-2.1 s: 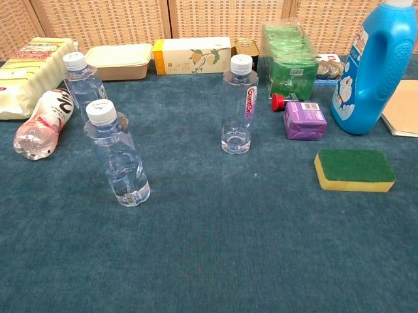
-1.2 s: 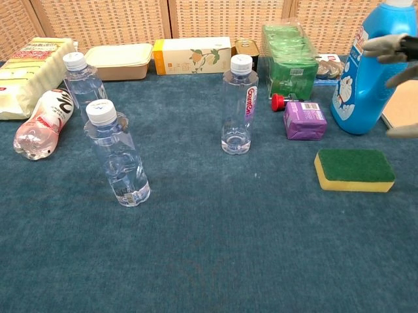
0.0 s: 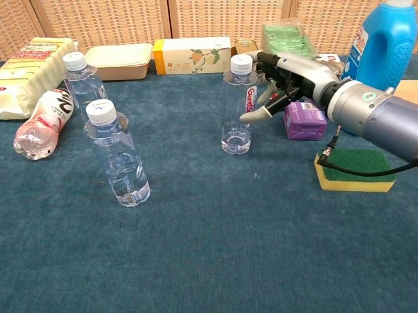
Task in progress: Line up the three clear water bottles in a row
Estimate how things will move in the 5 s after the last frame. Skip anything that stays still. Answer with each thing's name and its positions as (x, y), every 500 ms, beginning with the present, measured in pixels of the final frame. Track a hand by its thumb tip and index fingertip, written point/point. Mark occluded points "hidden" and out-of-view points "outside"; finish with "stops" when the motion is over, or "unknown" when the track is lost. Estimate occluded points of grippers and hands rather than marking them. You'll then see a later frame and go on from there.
clear water bottle with red lettering: (238, 107) (242, 108) (270, 108) (295, 127) (302, 134) stops
clear water bottle with white cap: (118, 155) (118, 155) (118, 155) (118, 155) (118, 155) (118, 155) (118, 155) (118, 155) (118, 155) (118, 155) (127, 147)
left robot hand: outside outside outside outside outside outside outside outside (42, 177)/(74, 87) (104, 171)/(127, 101) (128, 162)/(146, 124)
right robot hand: (241, 118)/(238, 57) (236, 121)/(230, 78) (265, 124)/(259, 79) (292, 143)/(284, 96) (303, 149)/(291, 98) (333, 137)/(313, 75) (417, 117)/(410, 53) outside outside outside outside

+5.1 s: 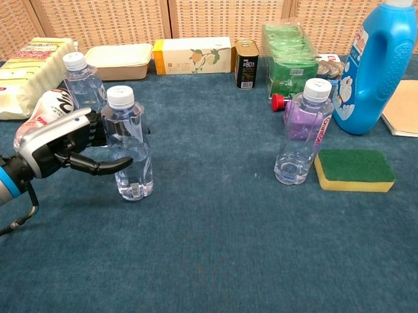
clear water bottle with white cap: (129, 145) (175, 126) (221, 128) (241, 134) (232, 136) stops
left robot hand: (131, 160)/(148, 128) (178, 143)/(193, 113) (226, 144)/(238, 114) (246, 150)/(258, 117) (244, 157)/(255, 93) (206, 114)/(219, 36) (134, 55)/(146, 1) (53, 25)/(55, 0) (58, 72)/(52, 20) (95, 103)/(90, 58) (112, 107)/(112, 85)

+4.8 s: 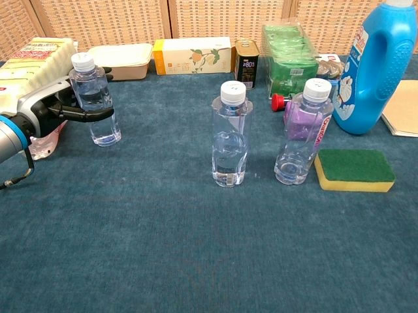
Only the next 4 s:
clear water bottle with white cap: (95, 102) (89, 106) (123, 127) (152, 141) (162, 137) (164, 138) (162, 138) (159, 137) (158, 137)
left robot hand: (113, 111)/(110, 69) (112, 101)/(114, 108) (147, 130)/(151, 133) (179, 146)/(180, 149) (189, 140)/(190, 144) (192, 145)/(200, 136) (191, 150)/(195, 94) (178, 140)/(180, 68) (112, 99)/(123, 16)

